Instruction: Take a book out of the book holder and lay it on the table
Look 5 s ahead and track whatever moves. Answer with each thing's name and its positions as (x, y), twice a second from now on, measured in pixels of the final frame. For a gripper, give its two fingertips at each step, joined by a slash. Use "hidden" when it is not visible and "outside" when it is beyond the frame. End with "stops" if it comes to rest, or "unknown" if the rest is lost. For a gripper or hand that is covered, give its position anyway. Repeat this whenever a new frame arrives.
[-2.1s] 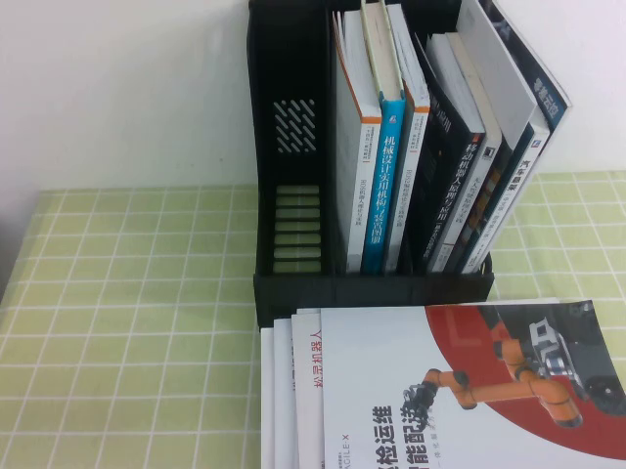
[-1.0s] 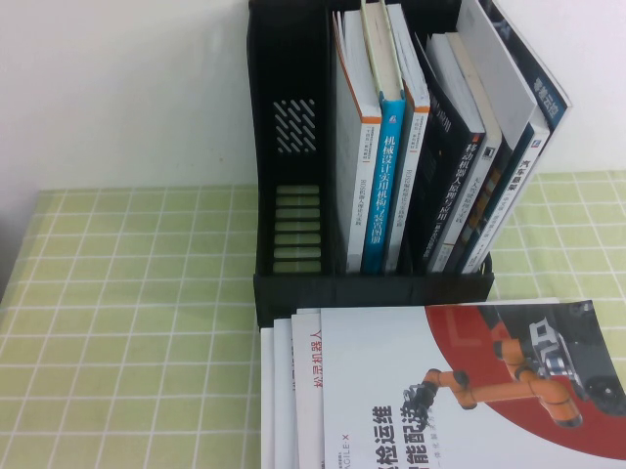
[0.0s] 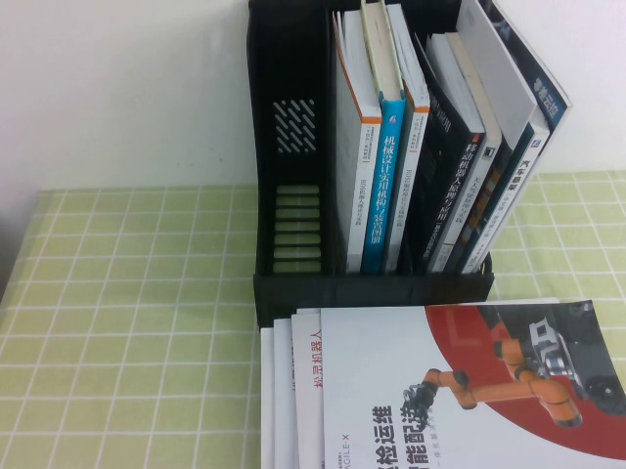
robot's left gripper: outside (162, 286)/(162, 286) (188, 269)/(188, 269) (189, 269)/(189, 269) (193, 284)/(193, 284) (164, 211)/(164, 211) (233, 157)/(255, 167) (273, 31)/(310, 40) (435, 65)/(471, 82) (502, 144)/(536, 168) (533, 180)/(562, 208)
robot's right gripper: outside outside outside outside outside outside outside outside outside outside (563, 150)/(590, 143)

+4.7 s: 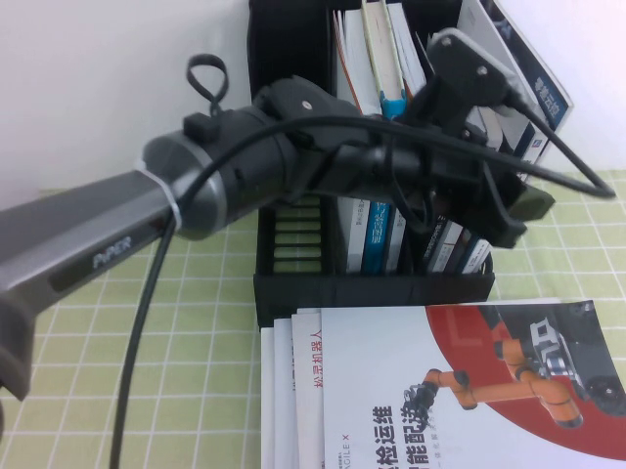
thin magazine: (505, 129) (505, 129) (504, 128) (489, 126) (480, 113) (480, 94) (500, 75) (478, 152) (466, 252) (575, 274) (529, 360)
robot's left gripper: (527, 178)/(557, 204) (531, 182)/(560, 210) (528, 178)/(557, 206) (526, 178)/(554, 205) (512, 176)/(540, 202) (468, 112)/(497, 135) (398, 60)/(430, 83) outside outside outside (132, 18)/(174, 39)
robot's right gripper: outside (539, 143)/(570, 135) (549, 120)/(572, 113) (485, 138)/(500, 134) (488, 100)/(490, 99) (498, 40)/(501, 39) outside outside outside (587, 180)/(588, 176) (398, 380)/(398, 376)

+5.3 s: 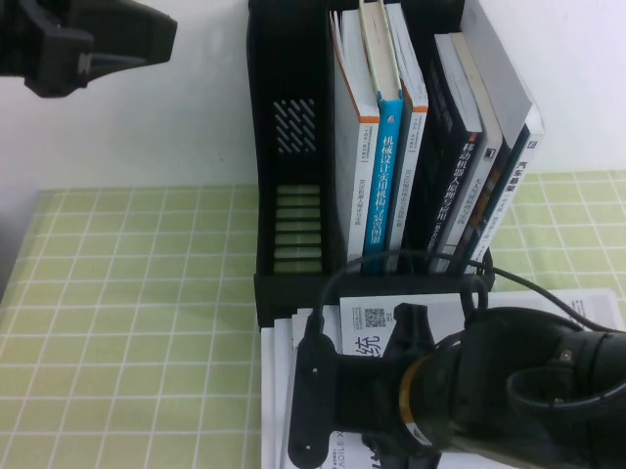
robot's left gripper: (134, 20)/(173, 39) (135, 23)/(174, 42) (110, 96)/(111, 97) (100, 391)/(100, 392) (100, 409)/(100, 409) (101, 410)/(101, 410) (101, 410)/(101, 410) (101, 410)/(101, 410) (90, 416)/(90, 416) (22, 413)/(22, 413) (8, 464)/(8, 464)
robot's right gripper: (370, 417)/(370, 409) outside/(324, 403) (438, 214)/(438, 209) outside outside outside stops

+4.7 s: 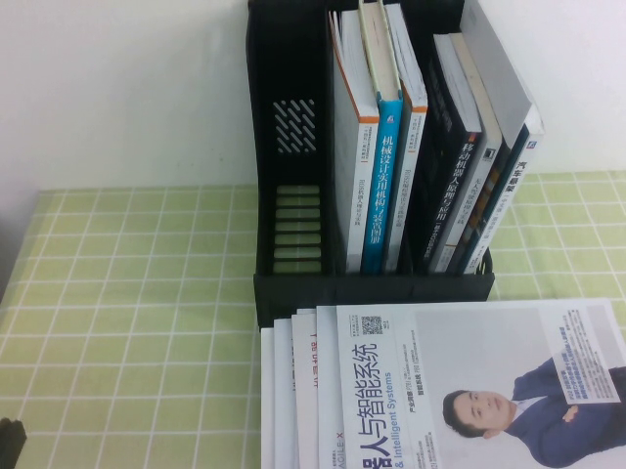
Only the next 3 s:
robot's left gripper: (20, 430)/(20, 430) outside outside stops

